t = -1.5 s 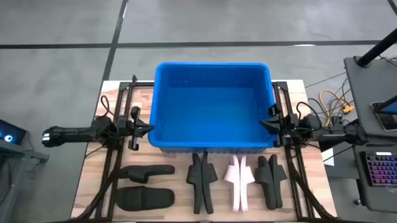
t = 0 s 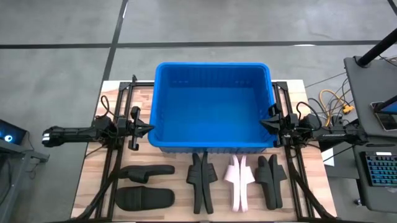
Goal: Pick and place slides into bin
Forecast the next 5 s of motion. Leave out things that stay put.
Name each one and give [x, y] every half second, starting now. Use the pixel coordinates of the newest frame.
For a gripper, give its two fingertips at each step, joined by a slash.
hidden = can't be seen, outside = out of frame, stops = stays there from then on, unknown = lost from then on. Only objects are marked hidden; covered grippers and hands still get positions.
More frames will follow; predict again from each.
robot's left gripper: [157, 129]/[157, 129] [157, 129]/[157, 129] [157, 129]/[157, 129] [157, 129]/[157, 129] [157, 129]/[157, 129] [137, 113]/[137, 113] [126, 103]/[125, 104] [153, 102]/[149, 108] [178, 120]/[176, 126] [185, 156]/[188, 161] [181, 184]/[185, 189]
robot's right gripper: [260, 121]/[260, 121] [260, 121]/[260, 121] [260, 121]/[260, 121] [260, 121]/[260, 121] [271, 110]/[271, 110] [274, 104]/[274, 104] [274, 102]/[274, 102] [274, 100]/[274, 100] [274, 100]/[274, 100] [274, 100]/[274, 100] [269, 102]/[269, 102]

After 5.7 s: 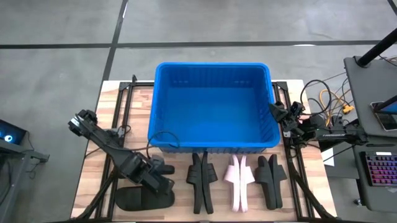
black slide sandal: [146, 173] [146, 173] [146, 173] [146, 173] [146, 173] [147, 174] [150, 172] [153, 170] [161, 173] [169, 176] [176, 178]
robot's left gripper: [154, 184]/[161, 187] [144, 181]/[152, 183] [138, 179]/[146, 180] [138, 179]/[146, 180] [138, 181]/[146, 180] [135, 183]/[143, 182] [137, 179]/[139, 179] [147, 171]/[147, 171] [155, 167]/[155, 167] [163, 170]/[163, 170] [177, 171]/[177, 171]

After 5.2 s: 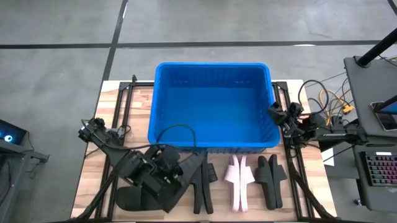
black slide sandal: [179, 178] [188, 155] [193, 112] [191, 103] [189, 94] [189, 93] [189, 93] [189, 93] [192, 95] [205, 103] [203, 107]
robot's left gripper: [182, 163]/[182, 163] [190, 141]/[190, 141] [188, 103]/[188, 103] [188, 90]/[188, 90] [185, 89]/[185, 89] [187, 90]/[187, 90] [187, 90]/[187, 90] [188, 91]/[188, 91] [193, 96]/[195, 100] [185, 96]/[187, 108] [200, 98]/[200, 108]
robot's right gripper: [266, 108]/[266, 108] [259, 110]/[259, 107] [248, 100]/[248, 99] [224, 93]/[227, 94] [215, 79]/[218, 80] [207, 79]/[209, 80] [205, 78]/[208, 79] [205, 87]/[207, 87] [213, 85]/[214, 85] [218, 86]/[219, 86] [215, 86]/[215, 86]

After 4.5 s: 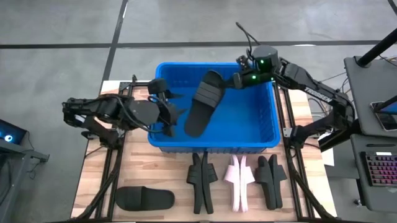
black slide sandal: [205, 103] [203, 107] [204, 105] [205, 103] [196, 103] [186, 103] [180, 104] [178, 106] stops
robot's left gripper: [185, 96]/[187, 108] [200, 98]/[200, 108] [203, 88]/[202, 96] [205, 88]/[205, 89] [200, 89]/[200, 89] [189, 89]/[189, 89] [181, 90]/[181, 90] [176, 89]/[176, 89] [176, 91]/[176, 91] [176, 95]/[176, 95] [173, 93]/[173, 93]
robot's right gripper: [218, 86]/[219, 86] [215, 86]/[215, 86] [214, 84]/[214, 84] [215, 84]/[215, 84] [222, 75]/[222, 75] [234, 69]/[234, 69] [239, 68]/[239, 68] stops

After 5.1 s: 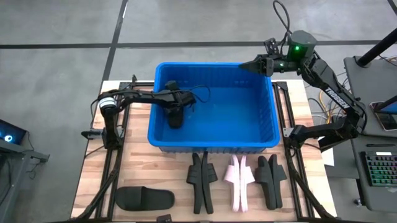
robot's left gripper: [173, 93]/[173, 94] [175, 95]/[177, 104] [175, 97]/[176, 110] [175, 95]/[176, 108] [179, 110]/[185, 123] [187, 151]/[195, 160] [158, 182]/[173, 187] [135, 194]/[152, 197] [125, 193]/[141, 195] [123, 191]/[138, 193] [126, 200]/[141, 202]
robot's right gripper: [239, 67]/[239, 66] [239, 67]/[239, 66] [239, 67]/[239, 67] [239, 65]/[238, 64] [238, 68]/[238, 66] [239, 76]/[239, 74] stops

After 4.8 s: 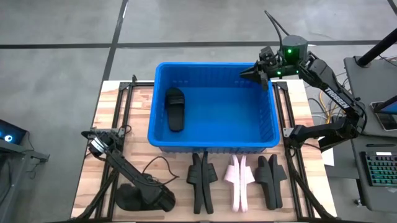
black slide sandal: [145, 198] [144, 198] [150, 191] [169, 178] [184, 129] [183, 119] [182, 109] [175, 107] stops
robot's left gripper: [126, 199]/[140, 201] [128, 197]/[138, 199] [139, 188]/[140, 188] [171, 162]/[171, 162] [185, 109]/[185, 109] [183, 85]/[183, 85] [184, 86]/[184, 86] [174, 90]/[174, 90] [173, 88]/[173, 88] [173, 87]/[174, 96] [170, 87]/[170, 101]

